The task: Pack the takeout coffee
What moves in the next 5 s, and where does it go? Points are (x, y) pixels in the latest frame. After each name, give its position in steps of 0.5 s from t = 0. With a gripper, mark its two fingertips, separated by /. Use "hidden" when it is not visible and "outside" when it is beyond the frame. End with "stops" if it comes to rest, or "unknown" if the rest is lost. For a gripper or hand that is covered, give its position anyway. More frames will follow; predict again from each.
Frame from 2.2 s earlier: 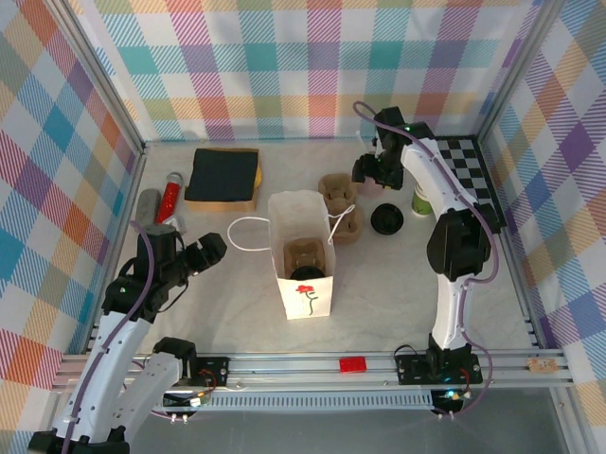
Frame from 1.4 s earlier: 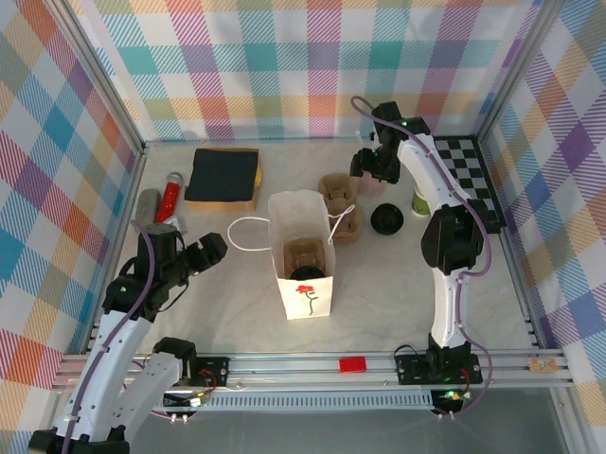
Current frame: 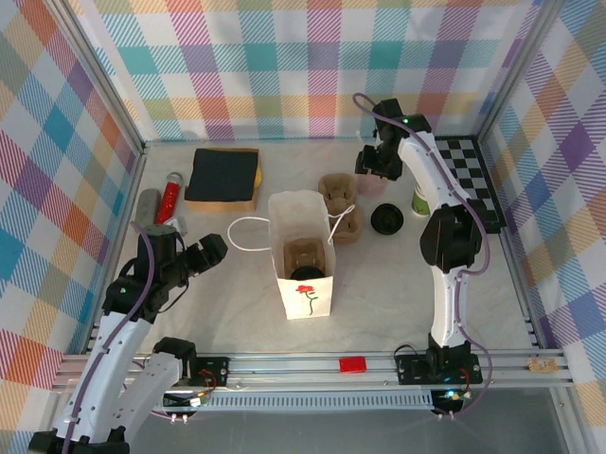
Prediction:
white wrapped straw: hidden hidden hidden hidden hidden hidden hidden hidden hidden (356, 154) (338, 173)
robot's right gripper: (363, 173)/(381, 176) (365, 165)/(382, 167) (367, 167)/(385, 168) (367, 172)/(380, 173) (372, 171)/(376, 172) (375, 171)/(375, 171) (380, 157)/(381, 157) (379, 155)/(379, 155) (373, 156)/(374, 156) (370, 166)/(370, 166) (360, 184)/(360, 184)

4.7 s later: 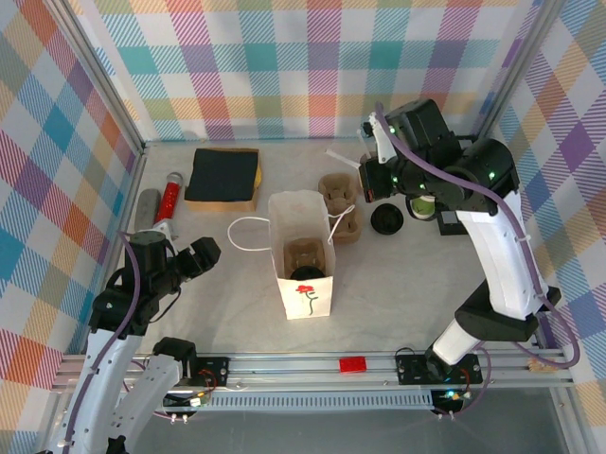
white wrapped straw: (347, 161) (332, 181) (329, 191) (326, 200) (318, 210) (307, 215) (301, 219) (294, 222) (292, 227) (289, 232) (284, 247)
robot's right gripper: (365, 173)/(366, 173) (357, 191)/(357, 191) (354, 200)/(354, 200) (350, 210)/(350, 210) (340, 215)/(340, 215) (322, 217)/(322, 217) (311, 221)/(311, 221) (304, 220)/(304, 220) stops

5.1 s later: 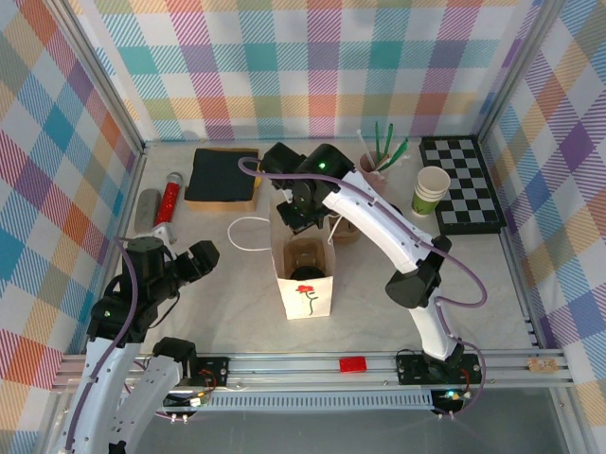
robot's left gripper: (189, 260)/(212, 247) (190, 260)/(213, 247) (192, 258)/(216, 245) (197, 244)/(222, 232) (202, 226)/(227, 215) (208, 201)/(232, 191) (216, 183)/(239, 175) (223, 183)/(243, 177) (230, 180)/(246, 177) (237, 179)/(254, 178) (239, 181)/(255, 180)
robot's right gripper: (301, 223)/(305, 220) (300, 217)/(307, 213) (297, 215)/(316, 205) (309, 217)/(335, 203) (316, 224)/(344, 208) (345, 222)/(374, 211) (360, 227)/(390, 219) (361, 240)/(391, 233) (363, 243)/(392, 237) (362, 240)/(391, 235) (360, 238)/(389, 233)

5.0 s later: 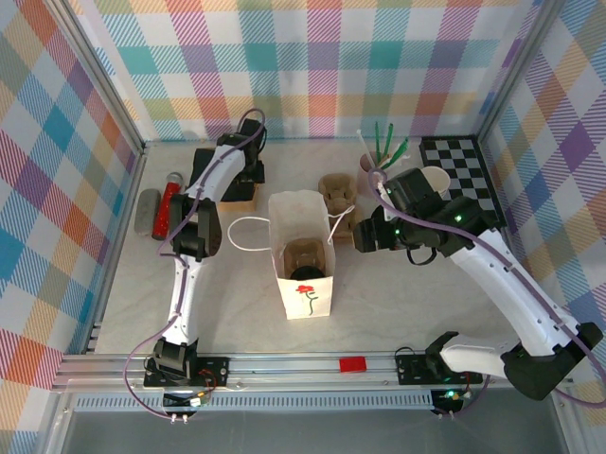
black napkin: (223, 175) (223, 175) (223, 175) (223, 175) (223, 175) (223, 174) (226, 174) (233, 173) (240, 173) stops
robot's left gripper: (239, 181)/(255, 180) (240, 180)/(256, 180) (243, 182)/(256, 182) (244, 181)/(255, 182) (247, 181)/(251, 181) (247, 181)/(248, 181) (244, 167)/(244, 167) (253, 169)/(253, 169) (261, 168)/(262, 168) (259, 174)/(260, 174) (248, 171)/(249, 171)

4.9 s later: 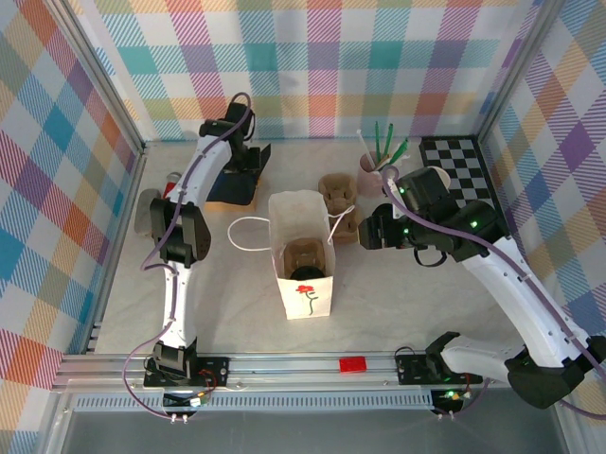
robot's left gripper: (248, 171)/(249, 171) (246, 171)/(247, 171) (236, 169)/(237, 169) (217, 175)/(225, 174) (218, 163)/(239, 163) (234, 164)/(256, 168) (237, 171)/(259, 175) (237, 173)/(259, 177) (237, 175)/(258, 179) (236, 173)/(256, 176) (239, 170)/(251, 173)

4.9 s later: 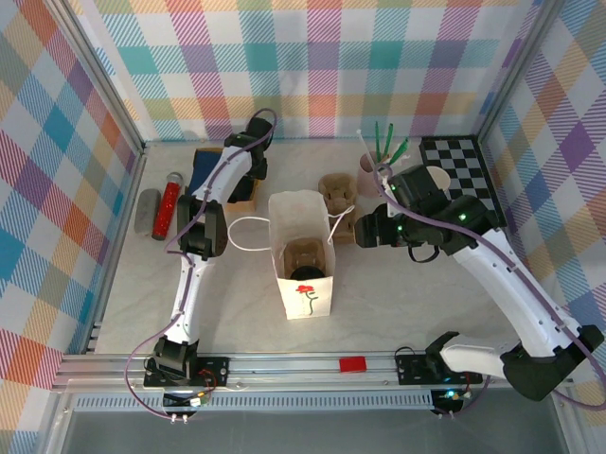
black napkin: (235, 173) (233, 169) (231, 164) (229, 155) (231, 134) (248, 131) (269, 135) (289, 138) (293, 161) (292, 188) (301, 188)
robot's left gripper: (238, 170)/(253, 173) (244, 171)/(246, 172) (240, 159)/(241, 159) (231, 134)/(232, 134) (225, 113)/(226, 113) (235, 104)/(236, 104) (255, 100)/(255, 100) (272, 123)/(272, 123) (280, 167)/(280, 167) (279, 185)/(279, 186) (291, 185)/(291, 185)
robot's right gripper: (361, 233)/(391, 230) (360, 233)/(390, 230) (361, 232)/(391, 229) (366, 231)/(395, 228) (371, 231)/(400, 228) (376, 234)/(405, 231) (382, 234)/(410, 233) (387, 237)/(415, 236) stops

